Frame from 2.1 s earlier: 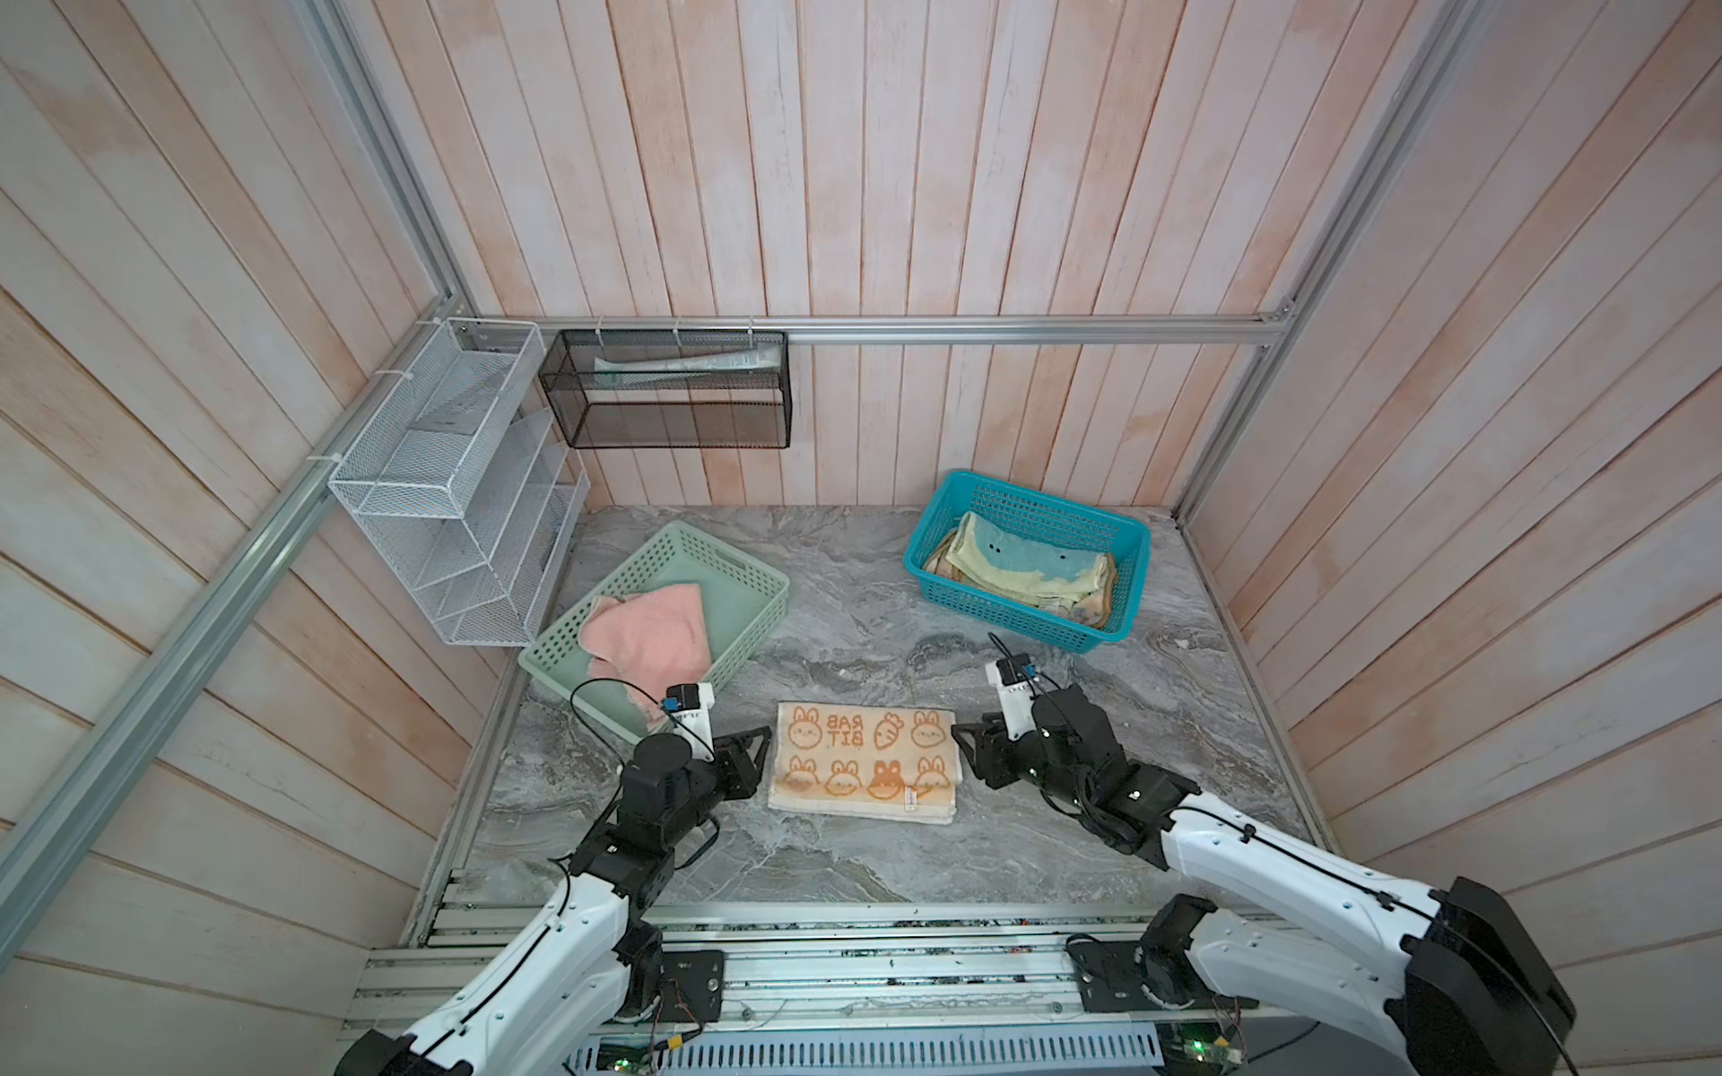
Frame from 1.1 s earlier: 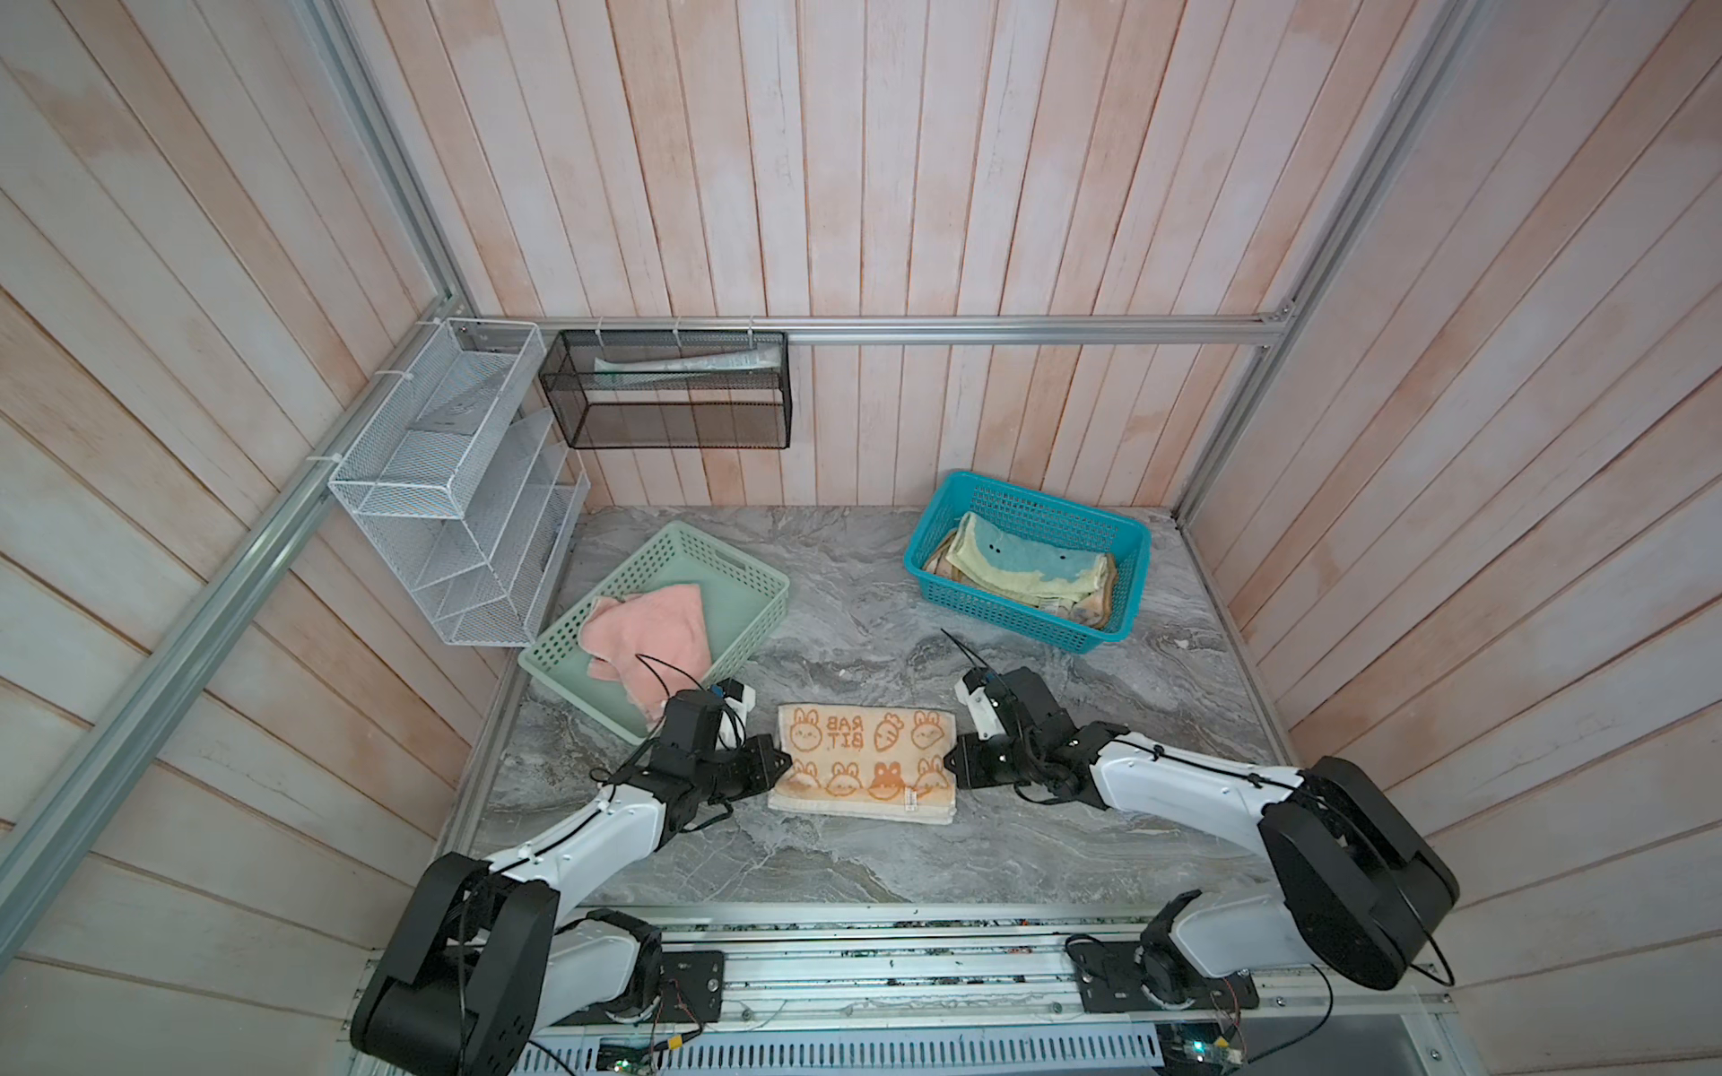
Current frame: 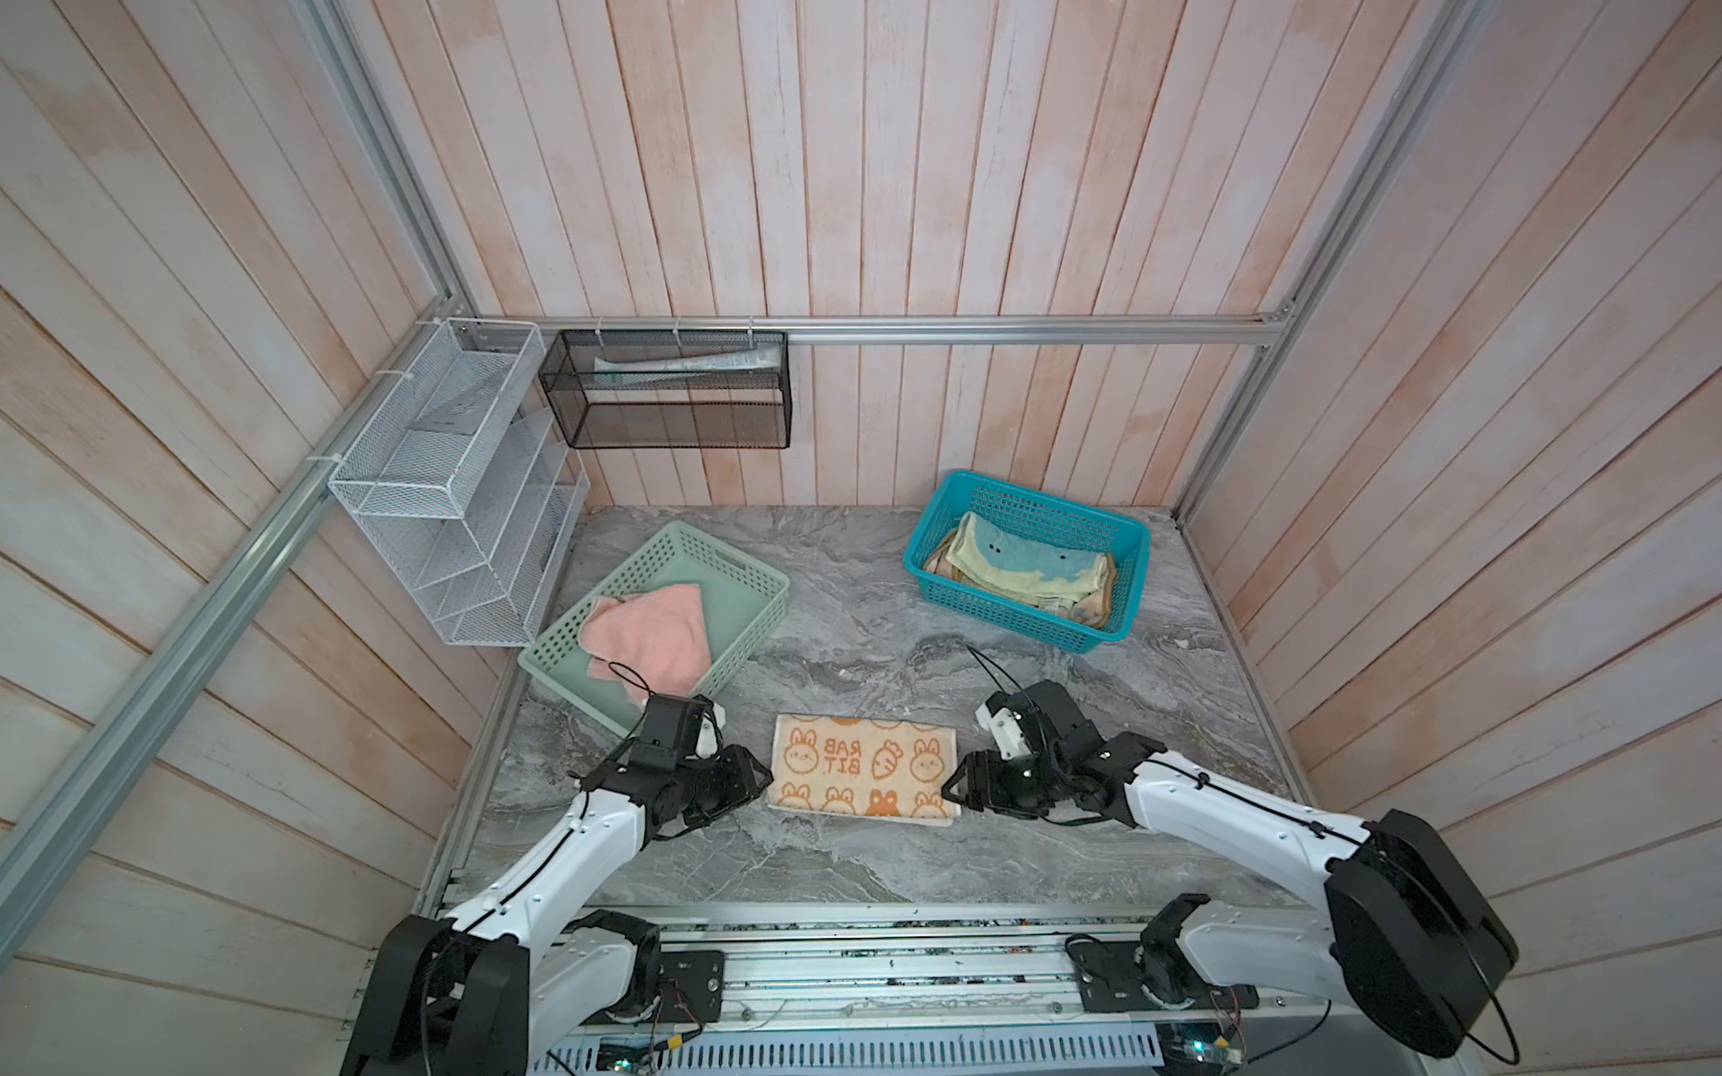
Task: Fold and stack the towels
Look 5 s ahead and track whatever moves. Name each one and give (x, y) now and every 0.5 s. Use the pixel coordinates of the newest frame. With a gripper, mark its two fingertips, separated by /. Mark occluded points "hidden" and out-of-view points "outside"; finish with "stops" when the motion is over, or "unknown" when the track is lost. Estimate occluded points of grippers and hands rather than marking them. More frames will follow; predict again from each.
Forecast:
orange rabbit-print towel: (864, 769) (864, 769) (866, 769) (871, 735) (926, 580) (927, 571) (922, 642) (923, 647) (929, 610) (955, 614) (988, 624)
teal plastic basket: (1028, 560) (1028, 560) (1028, 560) (1028, 560) (1028, 560) (1030, 568) (1002, 623) (990, 646) stops
folded yellow and blue towel stack: (1023, 570) (1023, 570) (1023, 570) (1023, 570) (1023, 570) (1024, 579) (994, 638) (982, 662) stops
left gripper: (770, 769)/(770, 783) (837, 753)/(831, 771) (879, 780)/(869, 797) (873, 770)/(864, 787) (845, 743)/(837, 757) (839, 735)/(831, 749) (839, 709)/(831, 729) (832, 697)/(824, 718) (820, 693)/(812, 714) (815, 691)/(807, 713) (831, 689)/(823, 707)
right gripper: (944, 783)/(944, 796) (931, 775)/(932, 788) (917, 761)/(916, 775) (910, 718)/(912, 729) (976, 561)/(975, 576) (970, 566)/(970, 581) (963, 596)/(963, 608) (969, 598)/(969, 609) (982, 582)/(982, 593) (1012, 595)/(1012, 606) (1034, 603)/(1036, 614)

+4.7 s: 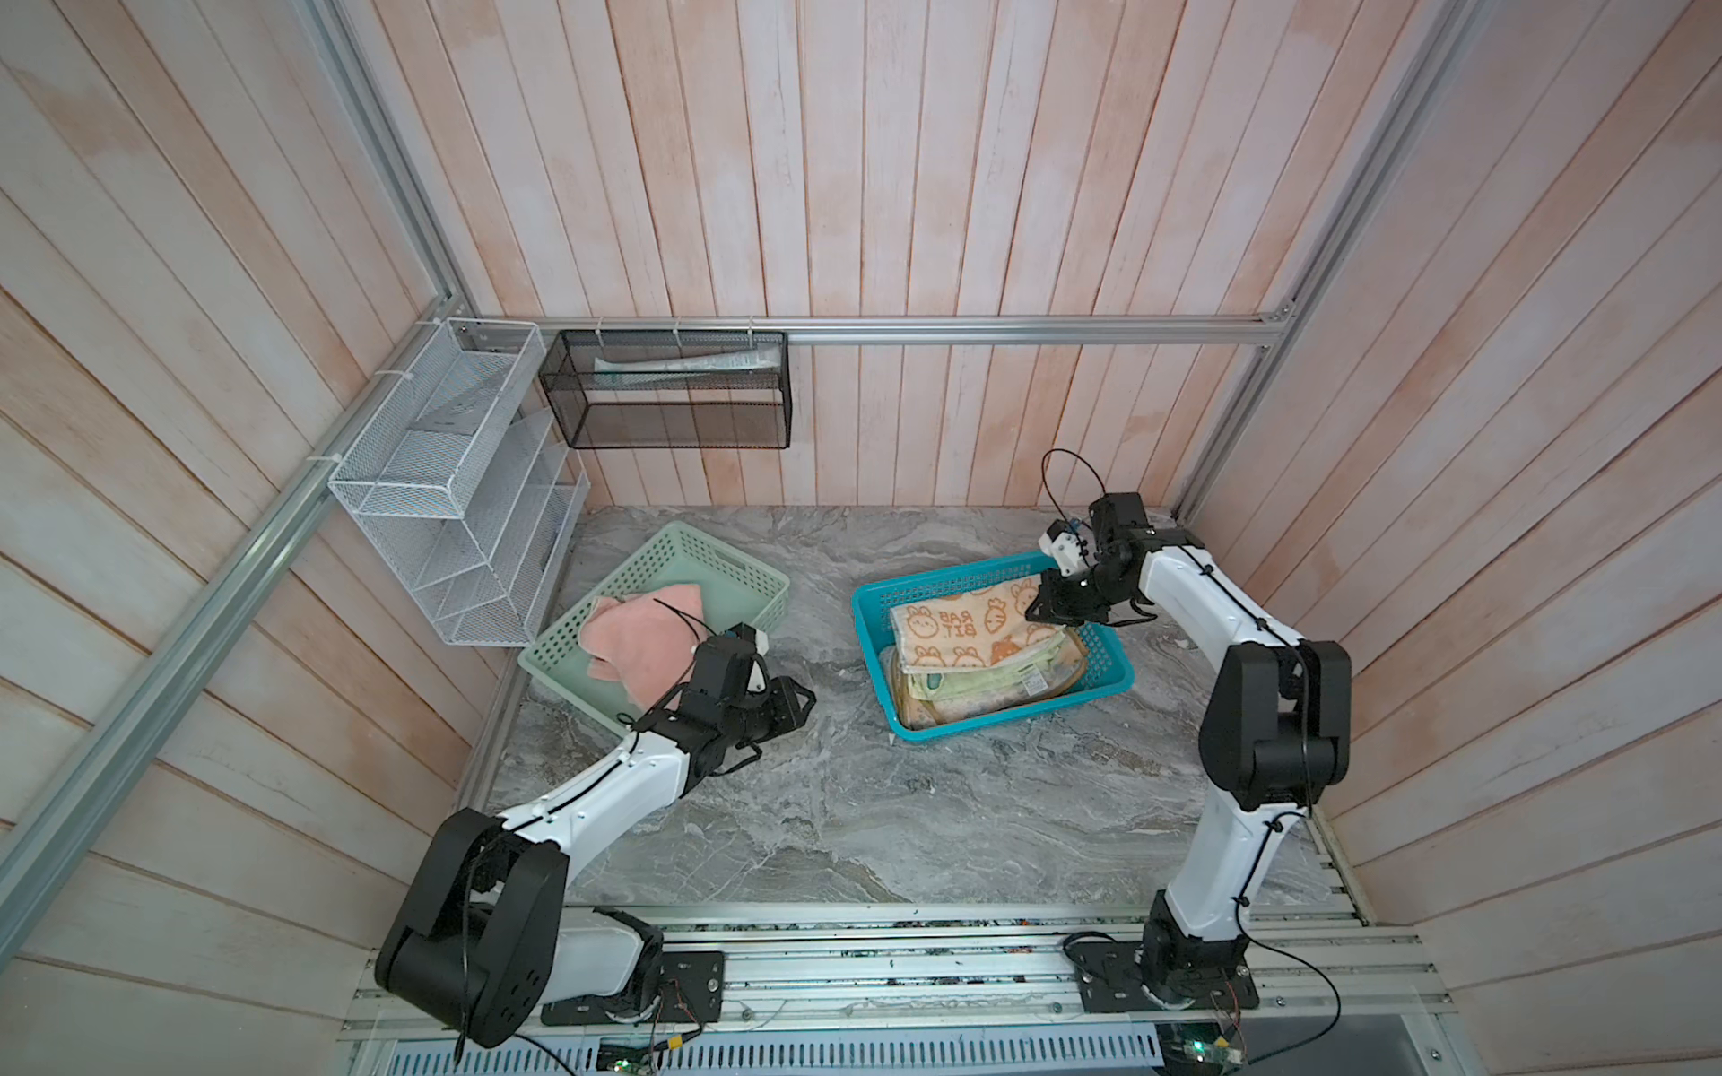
orange rabbit-print towel: (971, 627) (999, 620) (1027, 607) (1051, 596) (1071, 584) (1091, 573) stops
pink towel: (649, 646) (649, 646) (649, 646) (649, 646) (649, 647) (649, 648) (787, 599) (876, 657) (881, 712) (866, 714) (833, 723)
teal plastic basket: (990, 646) (1010, 638) (1044, 624) (1067, 611) (1082, 599) (1097, 586) stops
folded yellow and blue towel stack: (982, 662) (1003, 652) (1038, 636) (1062, 621) (1078, 608) (1095, 594) stops
left gripper: (815, 691)/(807, 713) (857, 678)/(849, 696) (921, 651)/(913, 668) (891, 639)/(882, 653) (796, 637)/(787, 647) (702, 635)/(692, 641) (785, 562)/(777, 571) (819, 630)/(815, 647) (809, 732)/(803, 753) (812, 754)/(805, 774) (810, 709)/(805, 726)
right gripper: (1028, 608)/(1028, 619) (1040, 603)/(1043, 615) (1056, 603)/(1059, 618) (1038, 614)/(1042, 631) (997, 633)/(1002, 653) (955, 653)/(963, 674) (955, 601)/(961, 618) (968, 644)/(973, 656) (962, 699)/(967, 714) (957, 700)/(964, 718) (970, 666)/(979, 690)

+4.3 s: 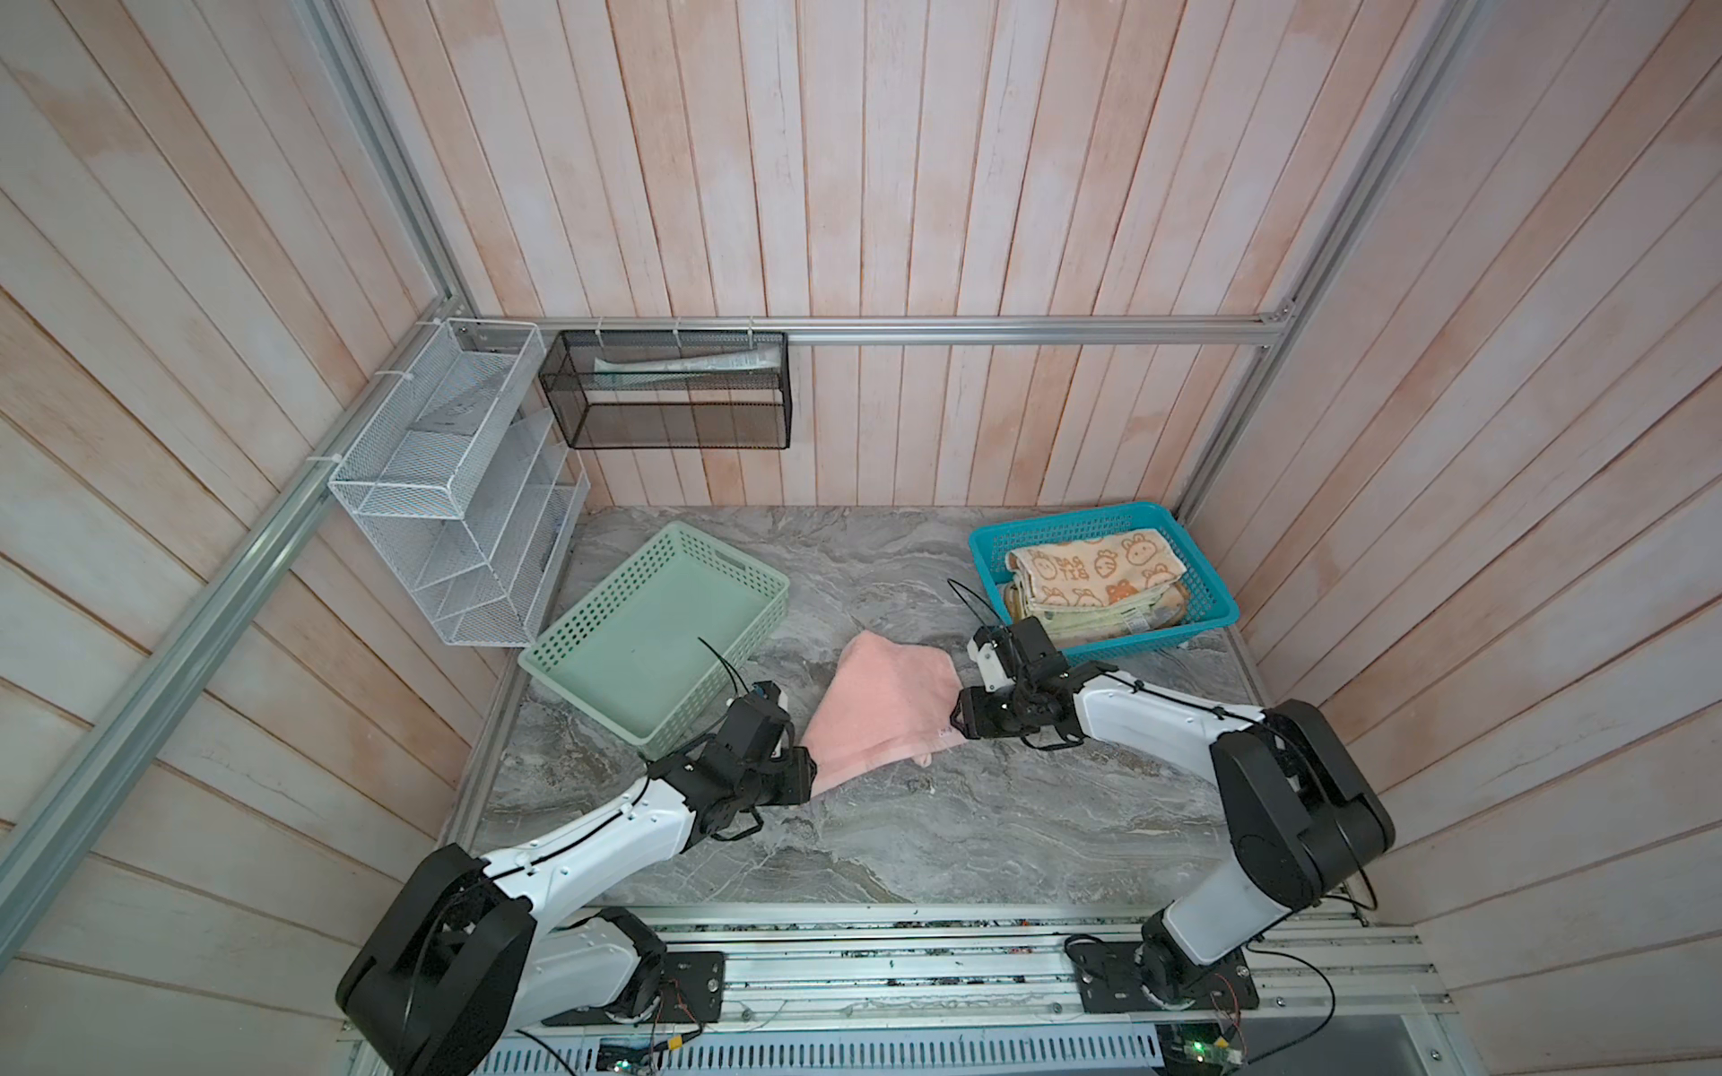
pink towel: (880, 710) (847, 719) (813, 728) (780, 737) (787, 751) (802, 741) (812, 734) (833, 732) (863, 738) (880, 746) (885, 748)
left gripper: (813, 772)/(805, 794) (811, 727)/(805, 745) (809, 682)/(805, 697) (807, 638)/(805, 648) (829, 665)/(826, 676) (831, 648)/(829, 659) (837, 642)/(834, 653) (828, 658)/(826, 668) (807, 703)/(805, 712) (818, 733)/(815, 743) (833, 748)/(829, 760)
right gripper: (952, 713)/(958, 729) (965, 680)/(973, 701) (978, 646)/(988, 673) (990, 613)/(1004, 646) (883, 754)/(901, 779) (851, 782)/(869, 801) (845, 789)/(859, 802) (874, 764)/(882, 776) (932, 709)/(936, 718) (939, 716)/(944, 728) (938, 728)/(944, 741)

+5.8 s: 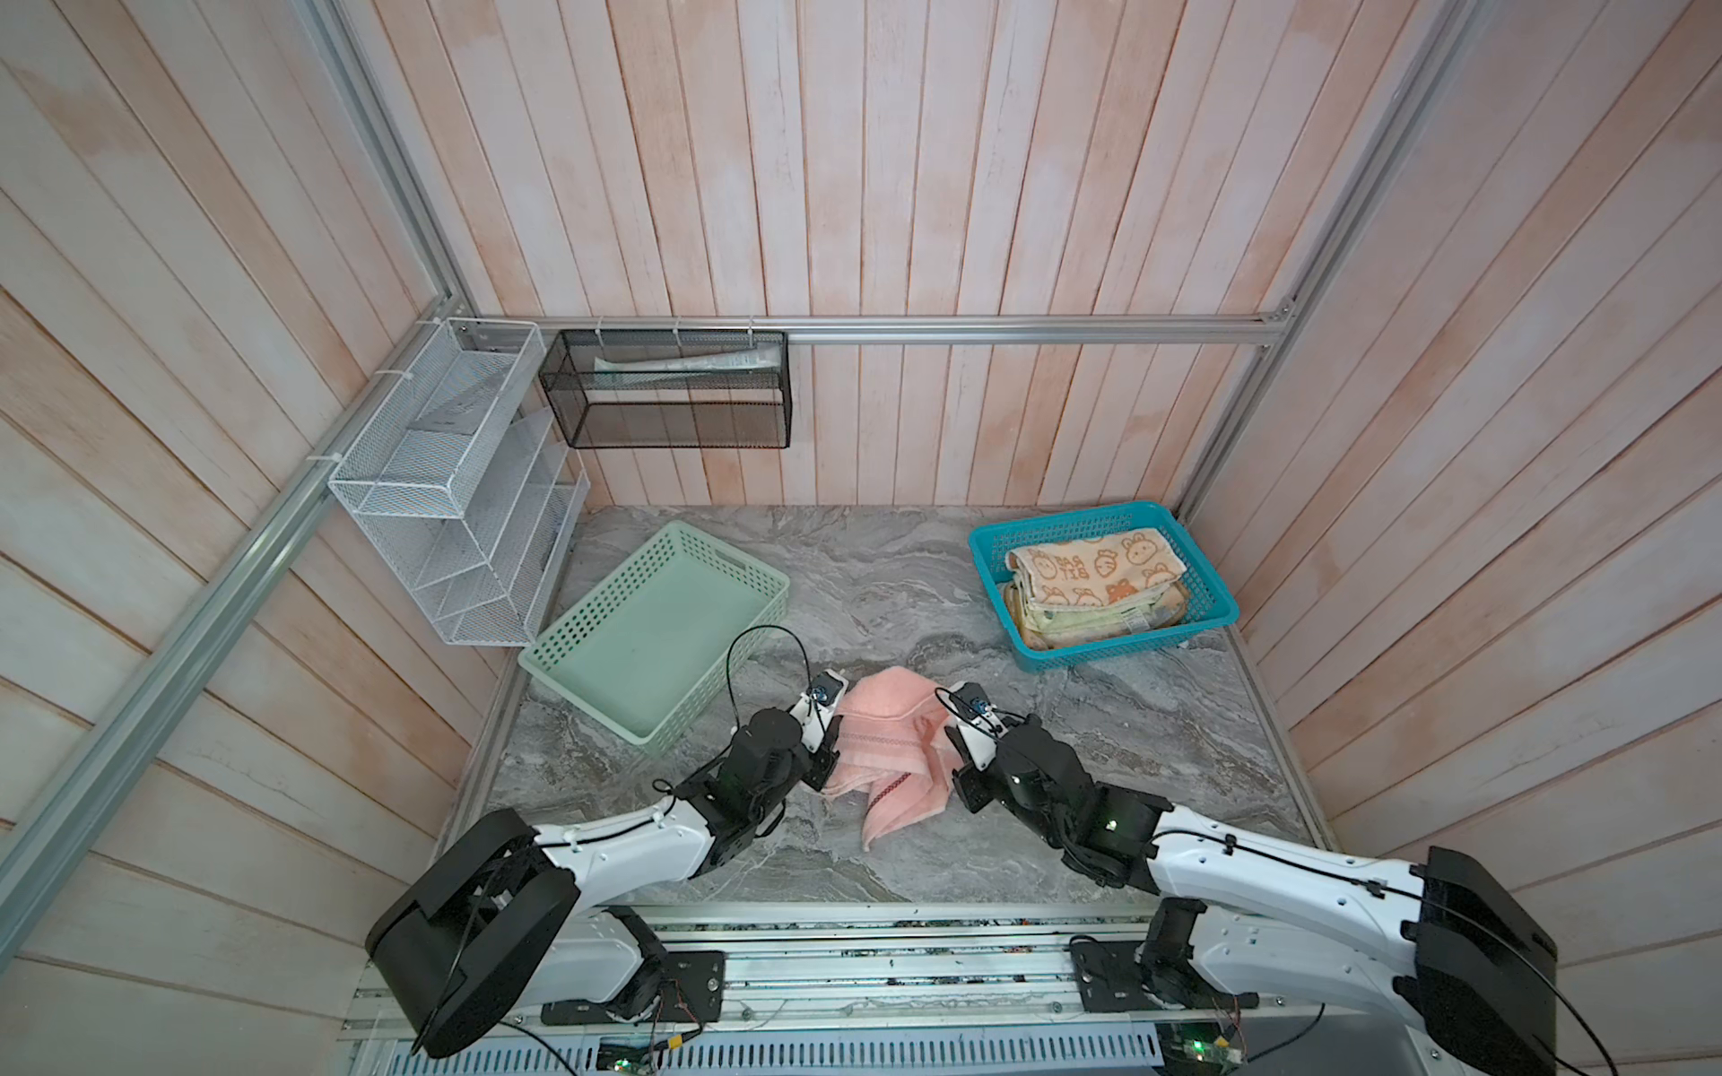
pink towel: (891, 745) (905, 670) (900, 628) (907, 618) (944, 602) (935, 597) (906, 534) (901, 506) (903, 593) (905, 648) (889, 697)
left gripper: (839, 716)/(839, 726) (827, 615)/(829, 624) (802, 535)/(804, 544) (782, 475)/(784, 486) (804, 414)/(806, 424) (820, 393)/(820, 403) (785, 381)/(785, 391) (748, 336)/(748, 347) (746, 327)/(746, 338) (779, 392)/(779, 402) (784, 509)/(784, 518)
right gripper: (944, 726)/(950, 737) (983, 624)/(987, 635) (1039, 530)/(1039, 541) (1118, 444)/(1114, 455) (1130, 358)/(1125, 369) (1048, 347)/(1046, 357) (1039, 363)/(1036, 373) (1096, 325)/(1092, 335) (1088, 317)/(1083, 328) (1006, 380)/(1004, 388) (964, 503)/(963, 511)

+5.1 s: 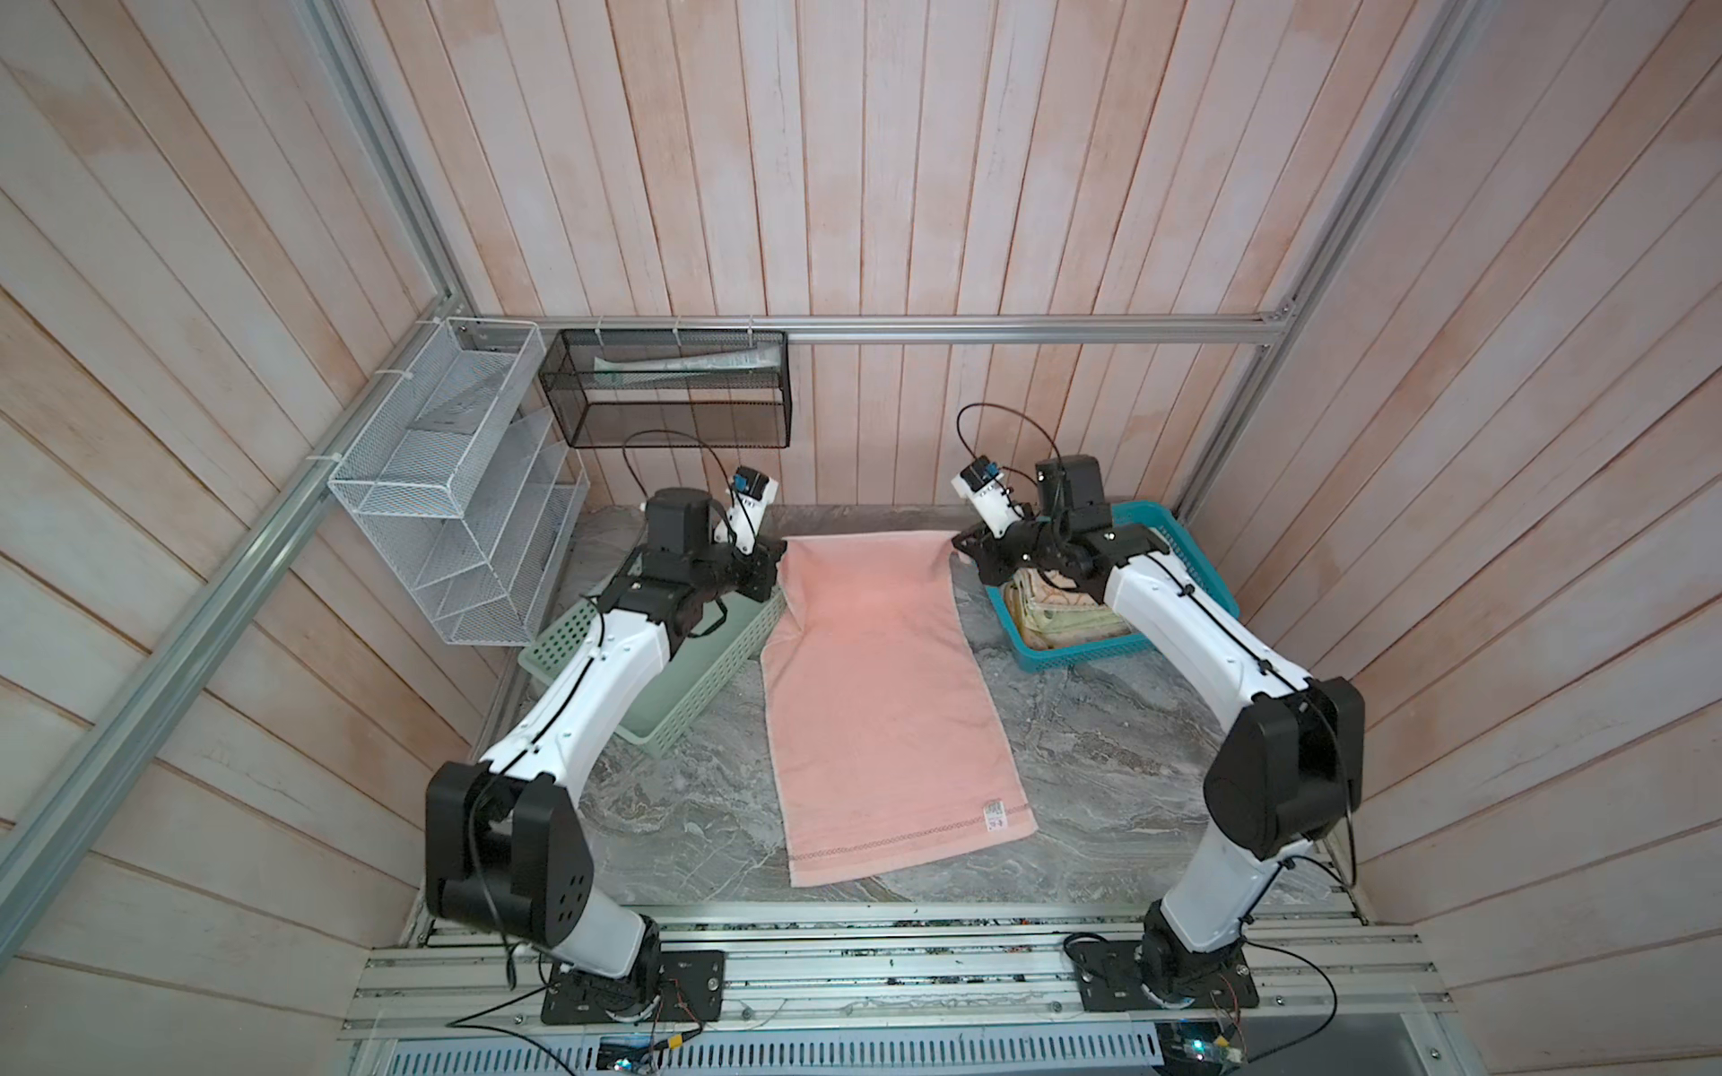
pink towel: (885, 710) (891, 735) (882, 719) (865, 689) (864, 659) (864, 661) (867, 695) (868, 697) (862, 670) (867, 693) (869, 704)
left gripper: (786, 541)/(786, 549) (807, 679)/(807, 689) (797, 692)/(797, 703) (780, 644)/(778, 655) (780, 497)/(777, 507) (778, 507)/(778, 518) (801, 612)/(801, 622) (793, 632)/(791, 643) (774, 508)/(773, 519) (784, 606)/(782, 617) (790, 709)/(789, 721)
right gripper: (952, 535)/(952, 543) (949, 674)/(949, 684) (939, 713)/(941, 724) (926, 683)/(929, 694) (945, 535)/(945, 545) (958, 518)/(958, 528) (982, 619)/(982, 627) (960, 671)/(963, 679) (941, 567)/(943, 575) (955, 662)/(956, 670) (954, 733)/(954, 743)

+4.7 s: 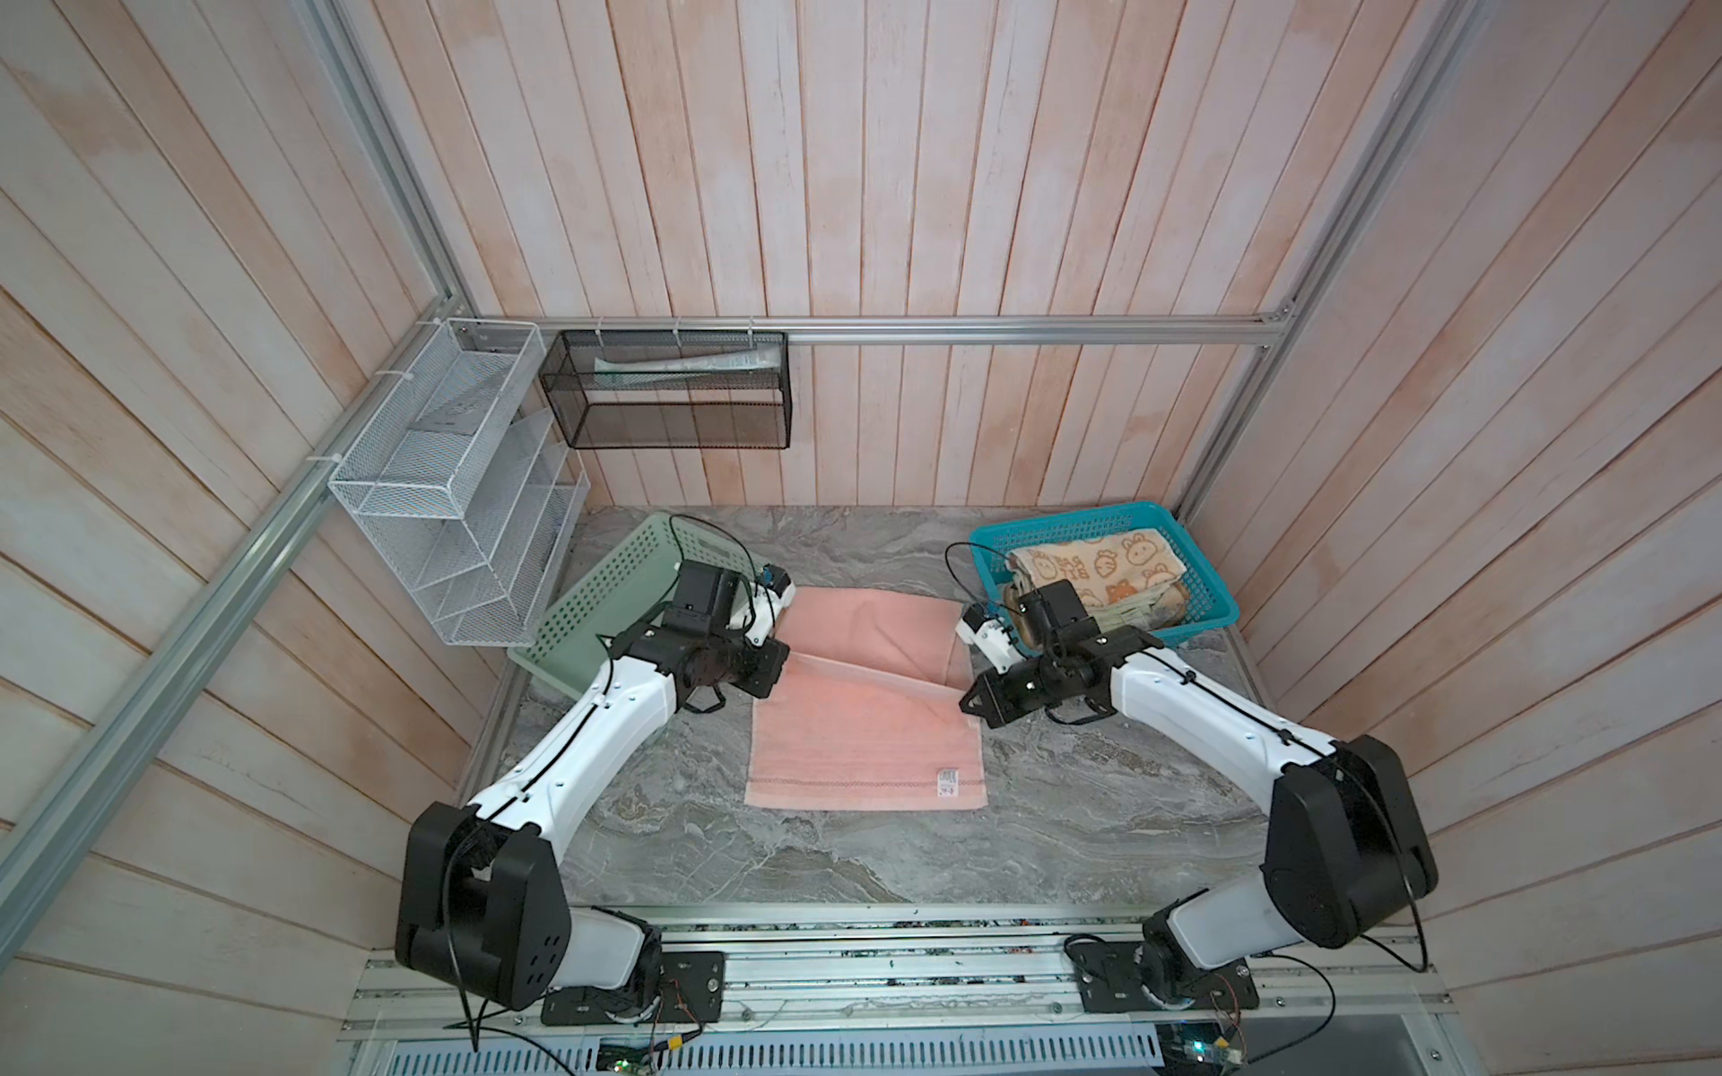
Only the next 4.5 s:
pink towel: (869, 702) (869, 705) (896, 745) (894, 672) (891, 687) (888, 709) (891, 723) stops
left gripper: (788, 646)/(786, 656) (791, 751)/(791, 764) (821, 791)/(818, 804) (793, 486)/(790, 496) (786, 513)/(783, 523) (781, 564)/(778, 572) (795, 657)/(792, 667) (798, 737)/(799, 752) (783, 753)/(784, 778) (794, 773)/(781, 800)
right gripper: (961, 699)/(961, 707) (950, 756)/(950, 767) (982, 799)/(982, 810) (972, 494)/(974, 504) (968, 526)/(969, 536) (964, 583)/(964, 591) (981, 666)/(981, 676) (1001, 735)/(1004, 747) (1008, 744)/(1020, 760) (996, 758)/(1014, 777)

